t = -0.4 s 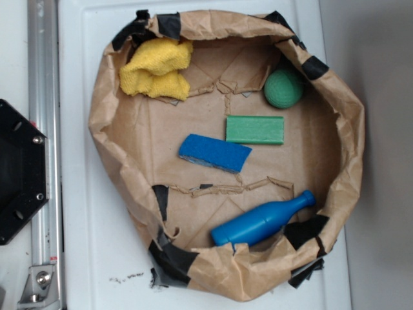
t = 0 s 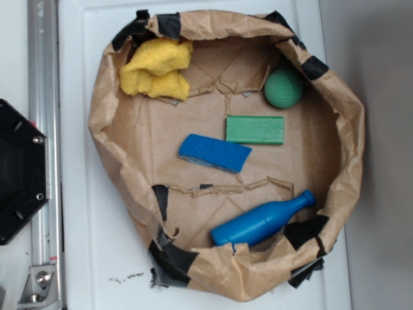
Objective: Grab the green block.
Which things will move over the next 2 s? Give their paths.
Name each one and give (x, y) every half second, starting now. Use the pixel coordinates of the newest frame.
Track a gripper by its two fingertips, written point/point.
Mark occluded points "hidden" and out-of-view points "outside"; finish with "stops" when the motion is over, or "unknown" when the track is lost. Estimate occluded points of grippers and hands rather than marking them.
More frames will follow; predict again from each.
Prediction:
green block: (255, 130) (255, 130) (255, 130) (259, 129) (248, 125)
black robot gripper: outside (123, 94)/(119, 147) (221, 97)/(216, 147) (271, 110)/(269, 142) (269, 110)/(268, 138)

